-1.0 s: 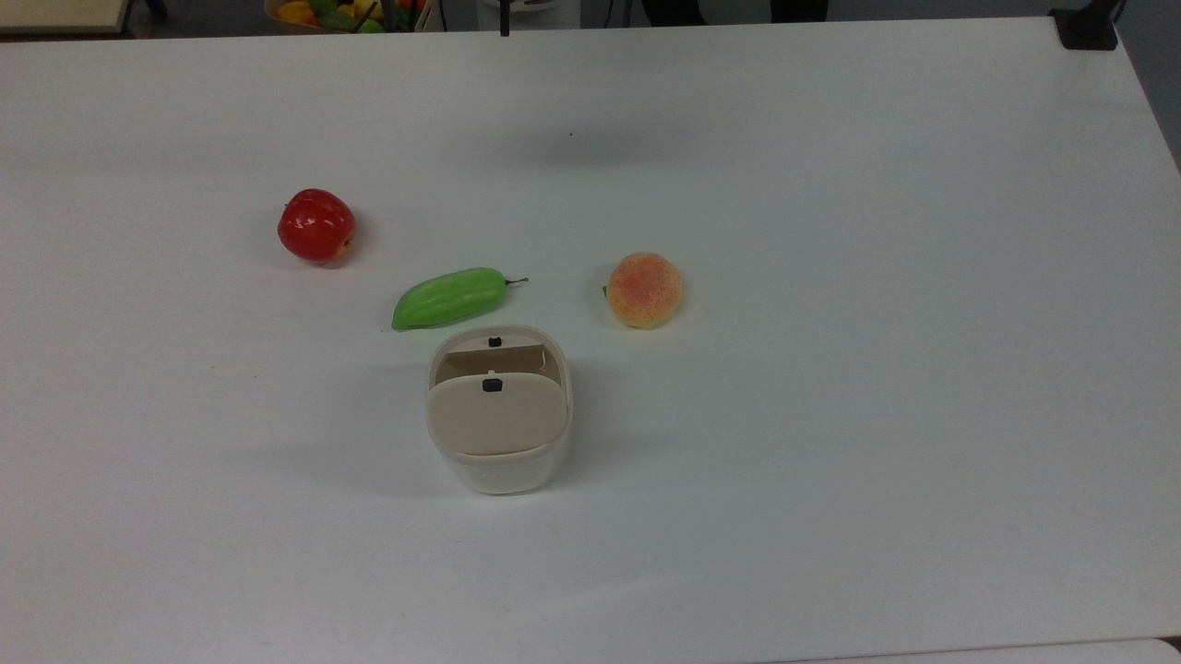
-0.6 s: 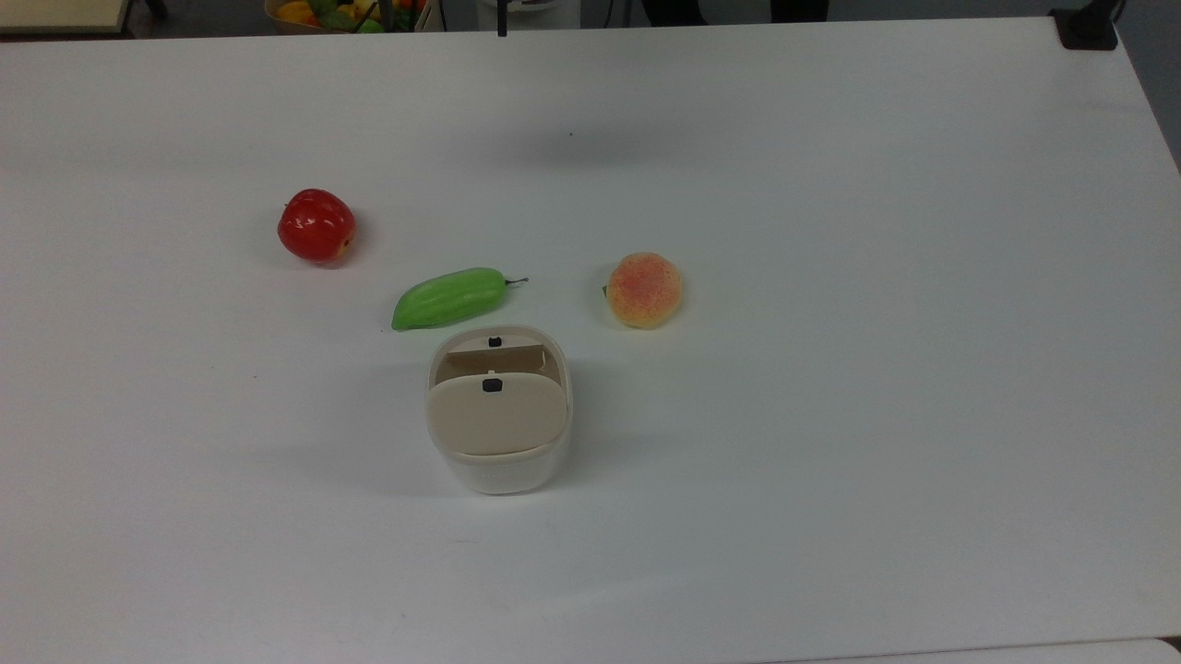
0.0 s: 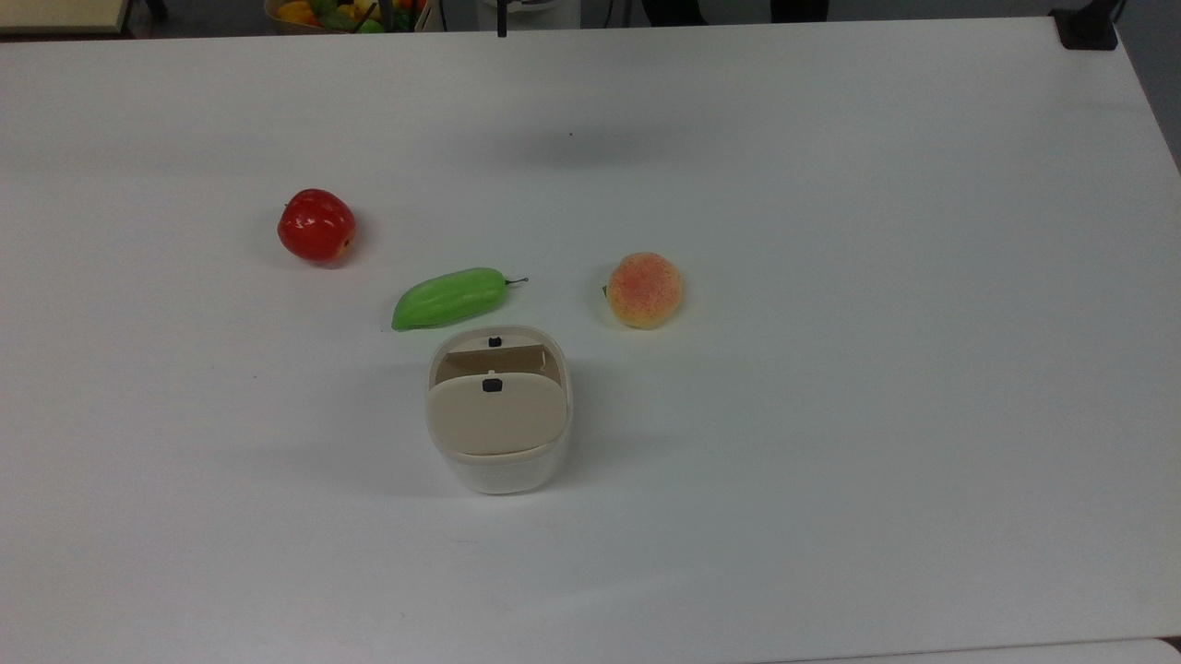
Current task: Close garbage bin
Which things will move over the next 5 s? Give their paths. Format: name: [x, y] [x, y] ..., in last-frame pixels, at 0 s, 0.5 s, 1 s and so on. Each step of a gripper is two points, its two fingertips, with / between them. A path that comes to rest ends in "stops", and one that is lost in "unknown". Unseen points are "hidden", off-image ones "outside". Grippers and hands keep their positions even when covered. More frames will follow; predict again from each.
gripper: [395, 24]/[499, 31] [420, 36]/[477, 40] [449, 42]/[450, 42] [443, 124]/[444, 124] [438, 259]/[439, 259] [435, 355]/[436, 355] [452, 391]/[453, 391] [471, 394]/[472, 394] [478, 372]/[479, 372] [488, 338]/[489, 338] [492, 342]/[492, 342]

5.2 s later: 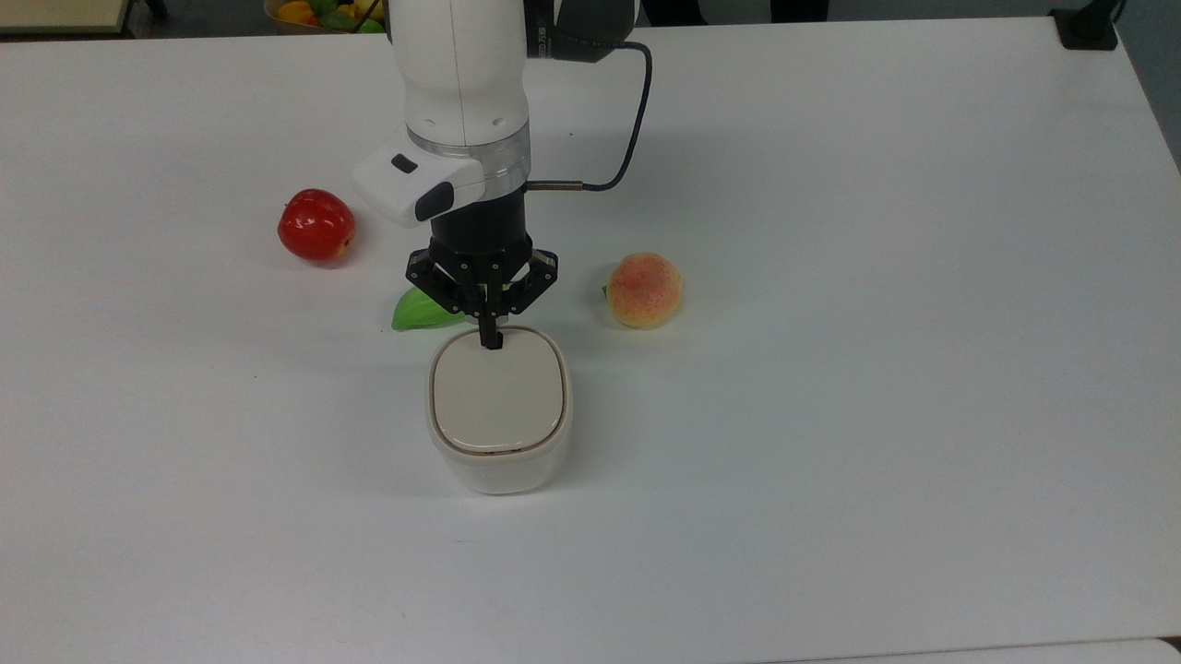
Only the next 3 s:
gripper: [491, 342]/[492, 342] [495, 349]/[496, 349] [510, 352]/[511, 352] [510, 355]/[511, 355] [508, 355]/[509, 355] [493, 295]/[494, 295] [482, 118]/[483, 119]

